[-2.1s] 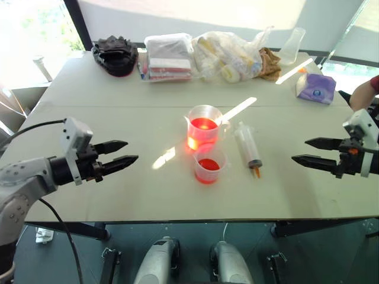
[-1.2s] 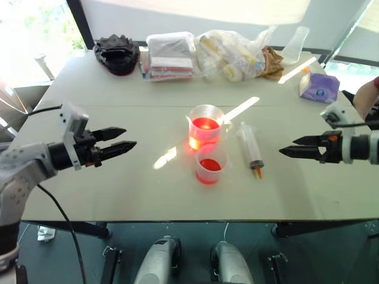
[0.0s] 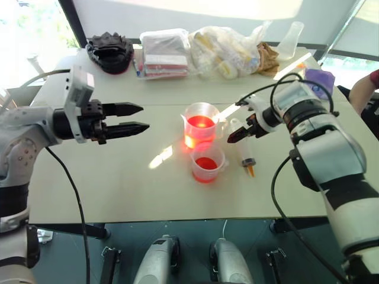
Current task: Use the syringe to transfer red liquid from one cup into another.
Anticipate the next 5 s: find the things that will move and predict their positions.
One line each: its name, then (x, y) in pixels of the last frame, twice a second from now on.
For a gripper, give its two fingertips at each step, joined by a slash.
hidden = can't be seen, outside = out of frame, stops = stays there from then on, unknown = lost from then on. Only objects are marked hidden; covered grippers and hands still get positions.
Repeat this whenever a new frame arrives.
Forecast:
clear syringe with orange tip: (243, 146) (245, 146) (239, 62) (205, 67) (197, 83) (200, 90) (201, 92) (204, 93) (203, 91) (201, 92) (207, 82)
left gripper: (150, 125)/(144, 109) (150, 127)/(143, 111) (147, 93)/(139, 76) (177, 48)/(168, 27) (196, 44)/(190, 22) (204, 56)/(202, 47) (208, 57)/(207, 53) (210, 58)/(208, 53) (204, 56)/(201, 49) (174, 73)/(169, 58) (156, 77)/(148, 60)
right gripper: (227, 141)/(231, 135) (230, 140)/(234, 135) (226, 53)/(235, 49) (195, 64)/(212, 54) (185, 78)/(203, 69) (189, 87)/(205, 78) (191, 89)/(207, 81) (194, 92)/(209, 85) (193, 93)/(208, 87) (192, 95)/(207, 88) (196, 85)/(214, 77)

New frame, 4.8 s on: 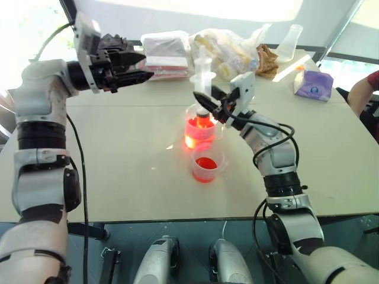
clear syringe with orange tip: (203, 90) (215, 69) (213, 90) (212, 100) (210, 108) (210, 116) (211, 117) (236, 85) (256, 92) (250, 136) (248, 146)
left gripper: (154, 73)/(146, 57) (159, 81)/(150, 65) (189, 59)/(181, 40) (212, 55)/(209, 30) (220, 65)/(218, 44) (223, 76)/(222, 66) (221, 83)/(220, 78) (187, 80)/(182, 71) (163, 100)/(155, 89) (165, 133)/(155, 121) (165, 140)/(154, 129)
right gripper: (193, 92)/(208, 85) (201, 75)/(222, 65) (199, 96)/(220, 88) (199, 105)/(219, 96) (198, 111)/(217, 102) (198, 116)/(217, 107) (200, 114)/(219, 105) (225, 81)/(244, 74) (246, 84)/(259, 80) (239, 126)/(245, 121) (249, 124)/(254, 119)

